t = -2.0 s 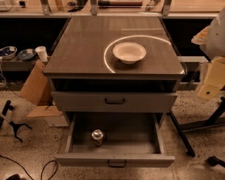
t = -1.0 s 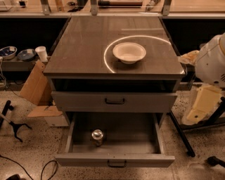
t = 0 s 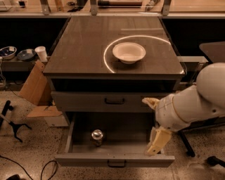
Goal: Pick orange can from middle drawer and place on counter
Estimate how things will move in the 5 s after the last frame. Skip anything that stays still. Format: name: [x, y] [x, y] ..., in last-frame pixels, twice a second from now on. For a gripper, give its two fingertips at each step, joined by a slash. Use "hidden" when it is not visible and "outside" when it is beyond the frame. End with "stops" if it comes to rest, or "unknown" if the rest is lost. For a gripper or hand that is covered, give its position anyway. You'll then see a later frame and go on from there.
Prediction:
robot gripper: [148, 153]/[143, 101] [134, 164]/[133, 115] [128, 166]/[127, 119] [122, 163]/[121, 118] [113, 158]/[110, 119] [105, 154]/[102, 119] [99, 152]/[98, 121] [97, 153]/[101, 123] [94, 153]/[104, 126] [89, 150]/[102, 123] [85, 146]/[100, 119]

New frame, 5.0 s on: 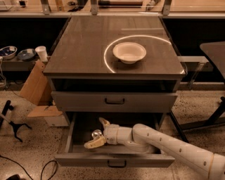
robot gripper: [85, 146]/[100, 119] [89, 144]/[104, 116] [90, 143]/[105, 114] [91, 143]/[105, 113] [89, 143]/[102, 113] [86, 144]/[98, 114] [83, 146]/[94, 116] [84, 145]/[97, 116] [86, 145]/[99, 118] [87, 144]/[100, 120] [89, 142]/[98, 124]

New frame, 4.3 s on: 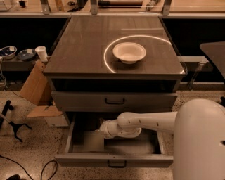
orange can: [98, 138] [98, 138] [98, 138] [98, 138] [101, 138] [104, 138] [108, 136] [114, 131] [122, 124] [133, 116] [144, 108]
robot gripper: [87, 145]/[101, 119] [89, 143]/[99, 122] [91, 141]/[97, 126] [93, 140]/[97, 128] [95, 140]/[99, 128] [97, 141]/[101, 128] [101, 140]/[105, 126] [106, 135]/[110, 120] [114, 128]/[117, 111] [124, 121]/[128, 102] [134, 113]/[139, 94]

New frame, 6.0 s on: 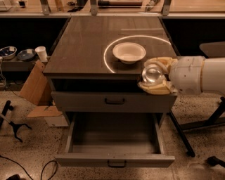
orange can: [150, 79] [146, 59] [140, 47] [138, 48] [142, 51] [152, 53] [158, 54] [158, 53] [156, 50] [152, 47] [149, 44]
white bowl: [129, 53] [129, 53] [129, 53] [129, 53] [126, 49] [123, 51] stops
robot gripper: [139, 84]/[145, 64] [135, 64]/[142, 43] [130, 53]/[136, 33] [129, 52]/[136, 34] [133, 53]/[140, 38] [143, 54]/[150, 41] [149, 54]/[156, 41] [148, 53]/[155, 40] [147, 51]/[154, 37] [143, 47]/[151, 34] [140, 44]/[148, 31]

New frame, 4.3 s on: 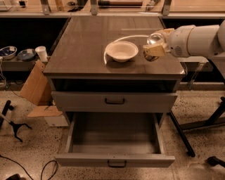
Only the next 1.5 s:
orange can: [153, 47] [150, 45] [151, 49] [152, 53]
robot gripper: [144, 48]/[152, 35] [141, 45]/[149, 32] [137, 52]/[153, 28] [134, 59]/[157, 25]

